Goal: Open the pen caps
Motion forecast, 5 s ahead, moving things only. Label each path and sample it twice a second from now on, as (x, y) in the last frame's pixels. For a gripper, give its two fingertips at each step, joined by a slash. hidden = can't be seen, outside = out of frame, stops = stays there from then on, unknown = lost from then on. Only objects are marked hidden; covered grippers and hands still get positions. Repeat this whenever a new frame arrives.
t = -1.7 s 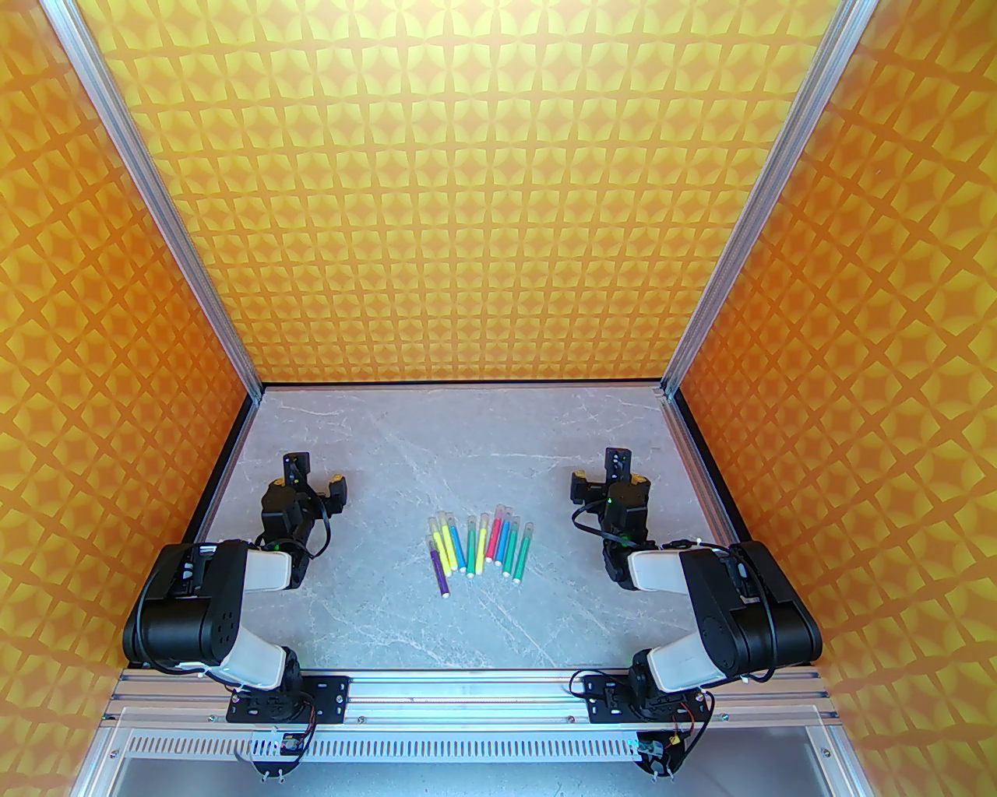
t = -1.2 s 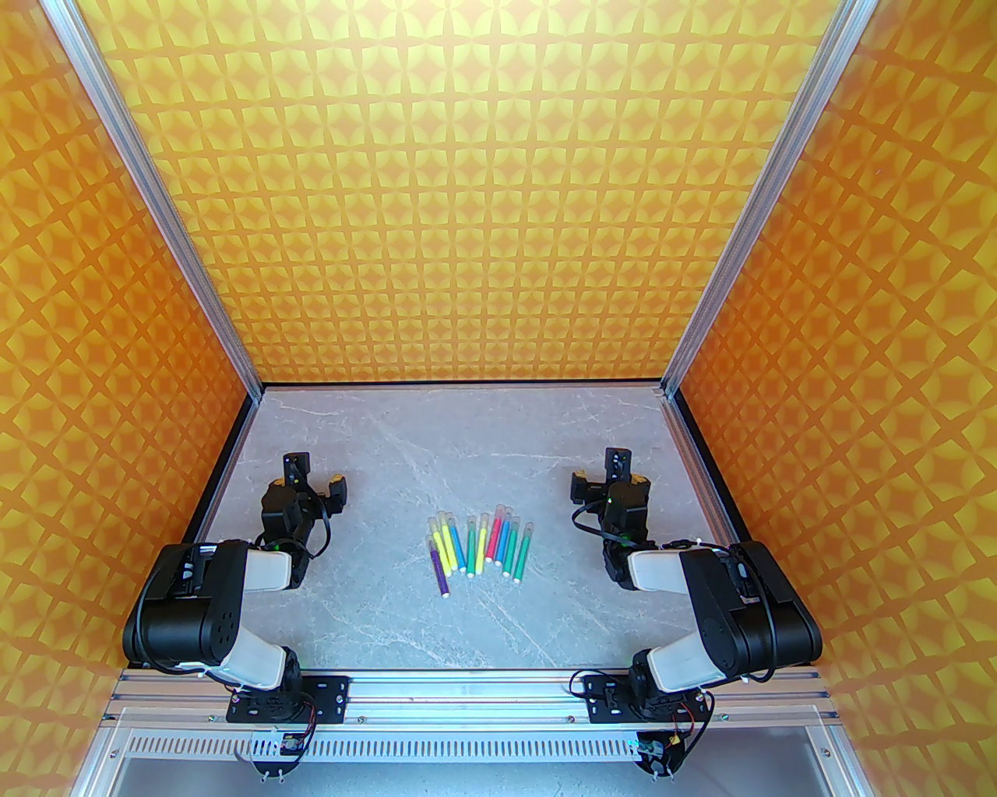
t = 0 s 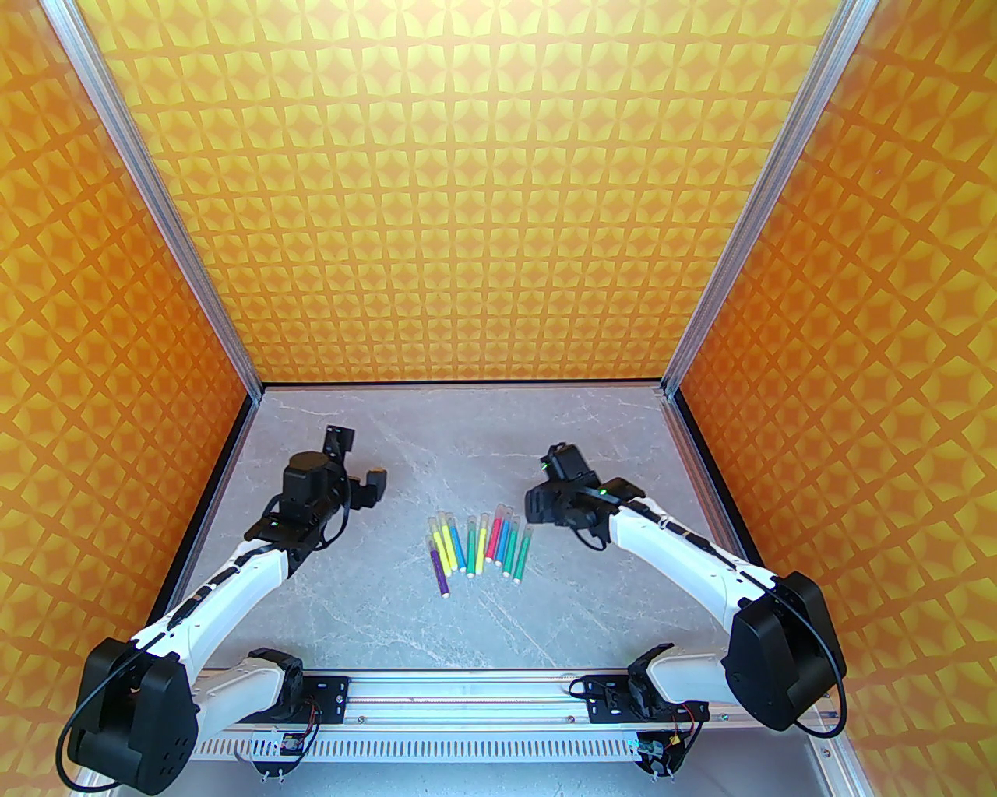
green marker pen: (522, 554) (522, 554) (522, 554) (523, 555) (527, 556) (528, 556) (516, 539) (497, 511) (469, 489) (458, 492) (453, 493)
clear pen cap: (528, 531) hidden hidden hidden hidden hidden hidden (481, 473) (463, 462) (450, 465) (447, 467)
left gripper: (382, 470)/(327, 464) (385, 472)/(331, 465) (387, 473)/(334, 465) (389, 474)/(336, 465) (391, 474)/(339, 465) (392, 472)/(340, 463) (405, 474)/(358, 462) (425, 477)/(386, 462) (442, 481)/(410, 464) (449, 478)/(427, 462) (450, 475)/(436, 461)
right gripper: (528, 509)/(567, 498) (522, 529)/(556, 521) (517, 549)/(544, 545) (516, 555)/(541, 553) (519, 556)/(539, 554) (522, 556)/(535, 554) (512, 542)/(522, 539) (494, 518)/(503, 514) (469, 500)/(477, 495) (456, 503)/(464, 498) (452, 503)/(460, 498)

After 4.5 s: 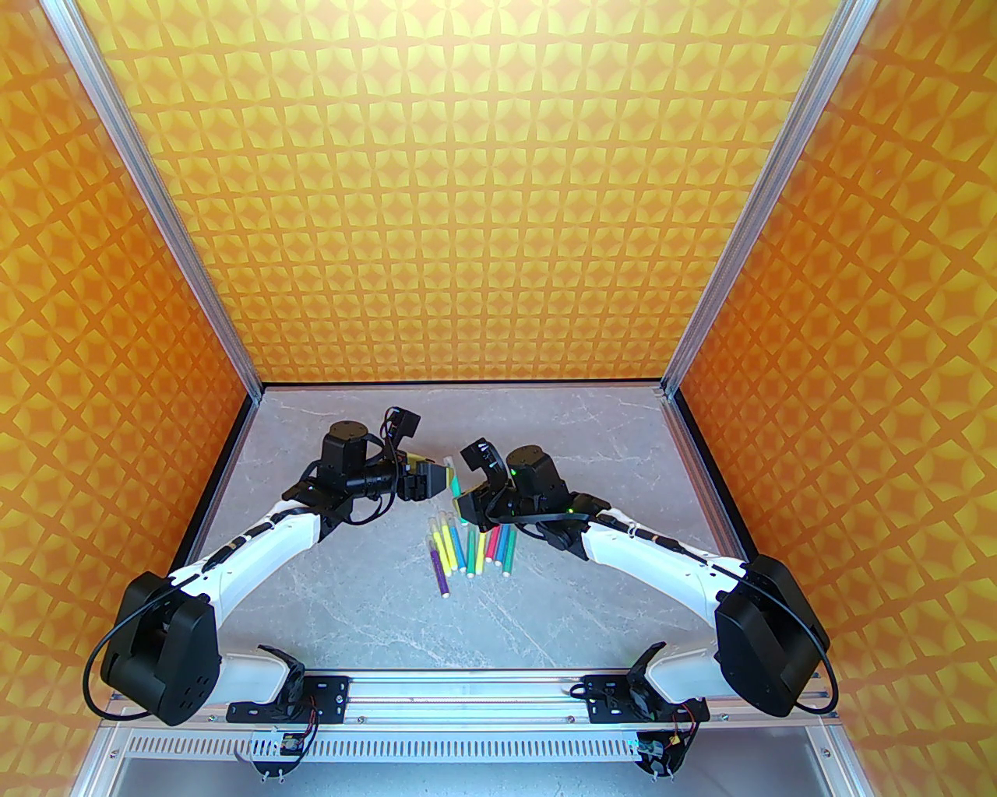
green marker pen: (458, 492) (453, 493) (453, 493) (453, 493) (454, 494) (459, 496) (467, 500) (487, 516) (539, 475) (580, 470) (586, 470)
clear pen cap: (450, 465) (447, 467) (447, 468) (447, 468) (448, 469) (450, 469) (453, 468) (426, 437) hidden hidden hidden
left gripper: (449, 478)/(427, 462) (450, 475)/(436, 461) (450, 473)/(440, 462) (450, 471)/(444, 463) (451, 470)/(448, 464) (455, 471)/(452, 465) (459, 470)/(456, 464) (430, 439)/(427, 434) (370, 450)/(365, 448) (324, 472)/(318, 472) (316, 484)/(310, 484)
right gripper: (456, 503)/(464, 498) (452, 503)/(460, 498) (450, 502)/(459, 497) (448, 502)/(458, 496) (448, 501)/(459, 495) (453, 502)/(463, 495) (461, 507)/(470, 499) (482, 526)/(491, 519) (535, 483)/(544, 481) (575, 478)/(584, 476) (581, 478)/(590, 476)

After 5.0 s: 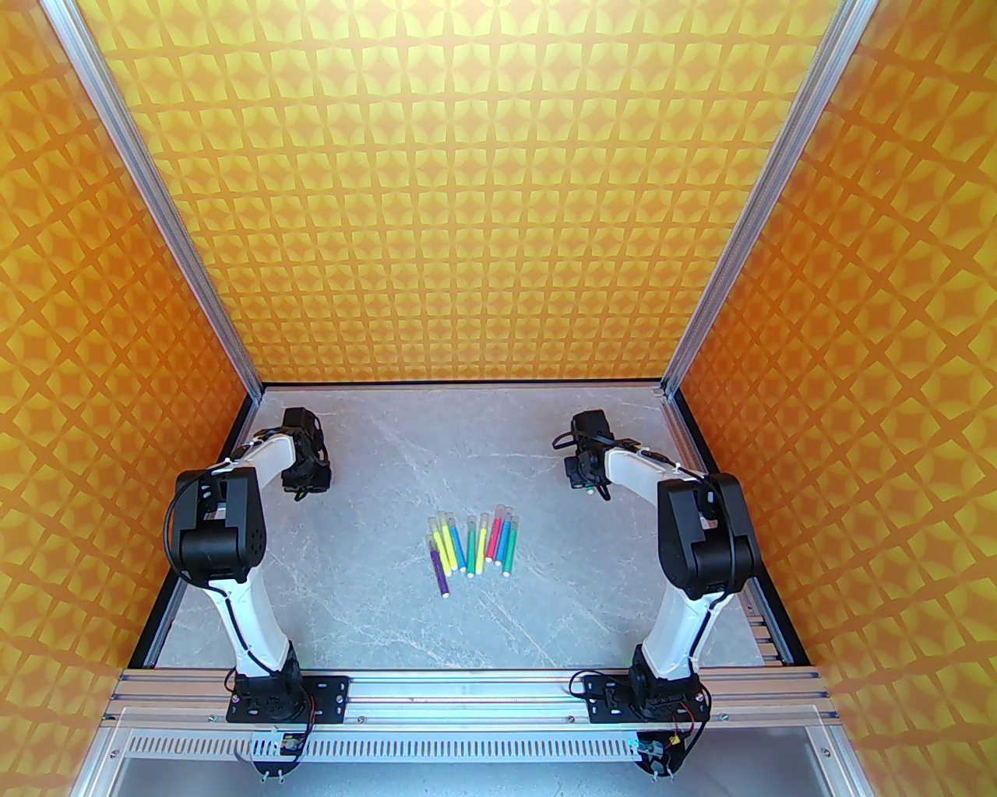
left gripper: (316, 484)/(310, 484) (318, 486)/(312, 486) (320, 486)/(311, 486) (325, 485)/(303, 483) (329, 474)/(297, 472) (333, 463)/(291, 460) (370, 467)/(325, 458) (384, 481)/(342, 468) (385, 481)/(341, 467) (382, 473)/(338, 462) (380, 470)/(335, 459)
right gripper: (581, 478)/(590, 476) (584, 481)/(594, 479) (584, 481)/(594, 479) (577, 481)/(594, 479) (558, 481)/(583, 478) (538, 481)/(572, 477) (513, 523)/(543, 519) (505, 544)/(531, 540) (506, 550)/(530, 546) stops

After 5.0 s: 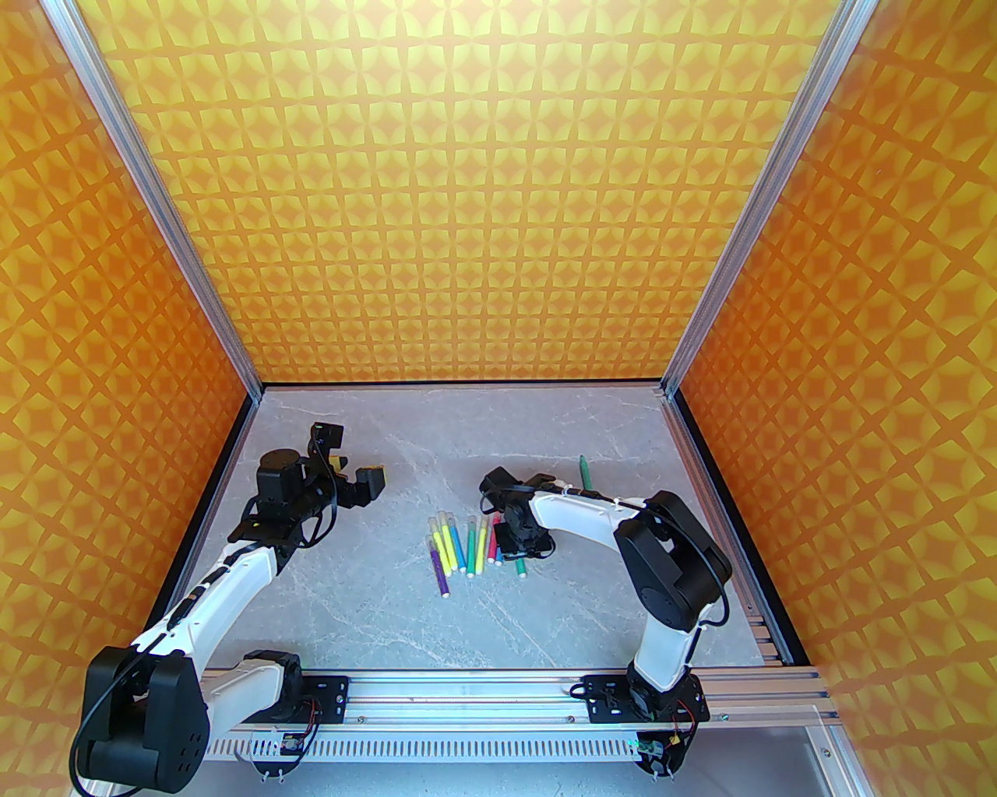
green marker pen: (517, 550) (520, 543) (518, 534) (500, 519) (482, 504) (473, 500) (471, 501) (470, 503) (472, 501) (482, 502) (493, 513)
clear pen cap: hidden hidden hidden hidden (463, 473) (462, 476) (460, 477) (461, 476) (463, 475) (469, 476) (455, 452)
left gripper: (380, 470)/(335, 459) (388, 477)/(344, 464) (399, 483)/(358, 468) (422, 483)/(387, 466) (445, 483)/(417, 463) (457, 482)/(438, 465) (460, 480)/(452, 471) (463, 479)/(460, 473) (467, 477)/(464, 471) (474, 477)/(471, 471) (461, 454)/(458, 448)
right gripper: (509, 550)/(525, 548) (514, 544)/(526, 543) (514, 538)/(523, 536) (497, 525)/(506, 522) (480, 512)/(490, 508) (472, 507)/(480, 502) (470, 507)/(477, 501) (467, 507)/(477, 501) (466, 505)/(477, 499) (476, 507)/(487, 499) (489, 520)/(501, 511)

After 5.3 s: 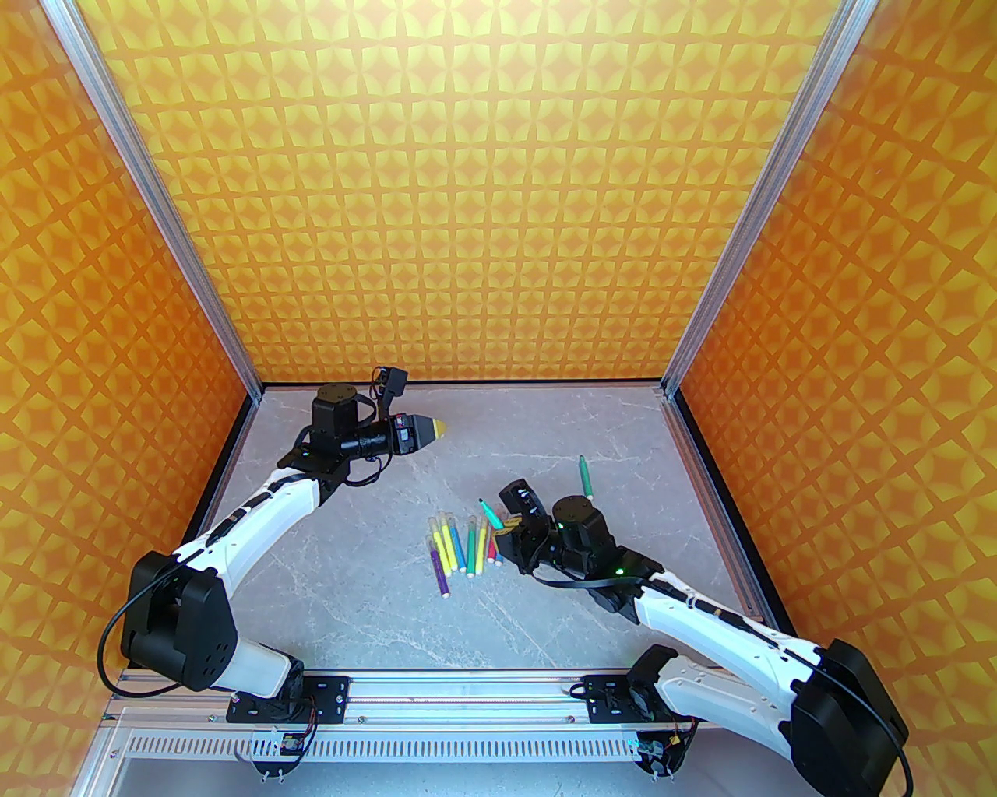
green marker pen: (497, 521) (536, 493) (580, 467) (608, 474) (606, 475) stops
clear pen cap: (438, 428) (419, 441) hidden hidden hidden hidden hidden hidden hidden (329, 490) hidden
left gripper: (444, 431)/(441, 425) (410, 446)/(407, 441) (359, 465)/(354, 463) (342, 483)/(336, 483) (339, 485)/(332, 485) (334, 488)/(328, 488) (333, 489)/(325, 489) (339, 488)/(317, 487) (352, 481)/(314, 478) (371, 471)/(326, 465) (380, 484)/(335, 473)
right gripper: (495, 531)/(506, 523) (531, 504)/(542, 500) (576, 478)/(585, 477) (604, 480)/(613, 480) (601, 481)/(610, 481) (599, 482)/(608, 482) (596, 483)/(609, 483) (594, 482)/(615, 482) (586, 479)/(615, 478) (555, 486)/(588, 484) (507, 526)/(536, 522)

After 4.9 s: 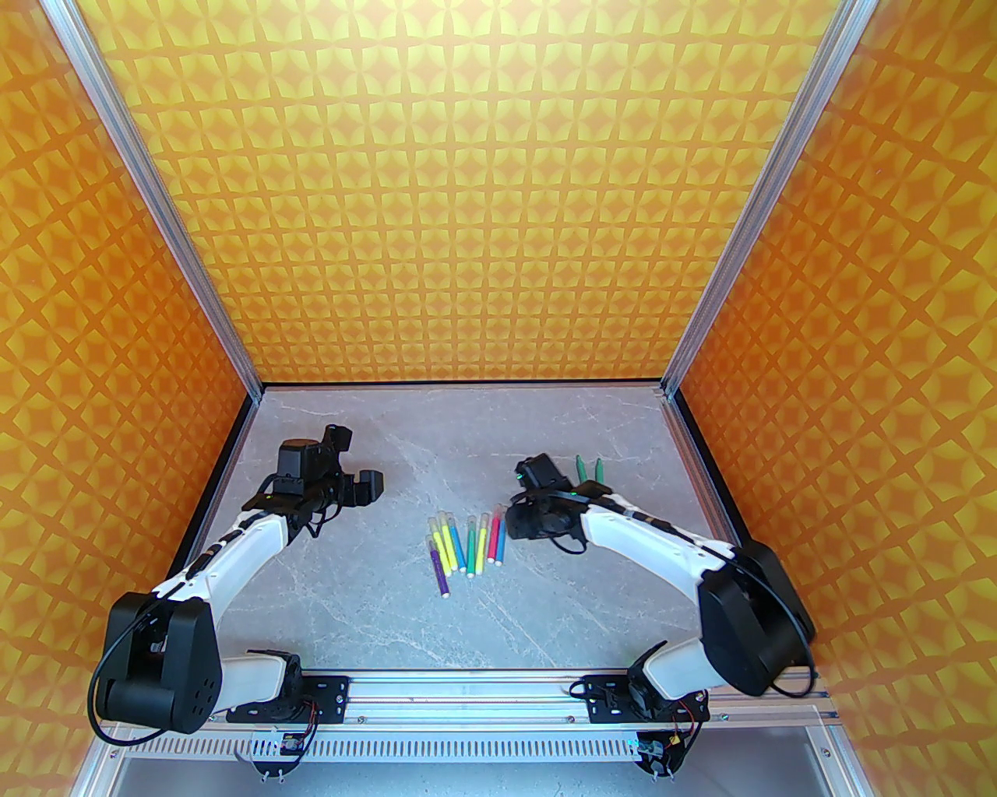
blue marker pen: (502, 536) (502, 536) (502, 536) (502, 536) (502, 536) (503, 537) (503, 537) (503, 537) (503, 537) (505, 529) (492, 504)
left gripper: (380, 484)/(335, 473) (380, 482)/(336, 470) (380, 480)/(336, 468) (380, 479)/(336, 467) (382, 481)/(338, 469) (382, 481)/(338, 469) (383, 481)/(339, 469) (384, 481)/(340, 469) (386, 483)/(343, 470) (398, 484)/(356, 471) (419, 484)/(380, 469)
right gripper: (509, 525)/(539, 520) (498, 533)/(525, 530) (493, 536)/(517, 534) (492, 536)/(514, 534) (497, 539)/(519, 537) (495, 540)/(516, 539) (495, 538)/(513, 537) (496, 537)/(510, 536) (498, 537)/(508, 536) (500, 531)/(510, 530) (489, 509)/(498, 506)

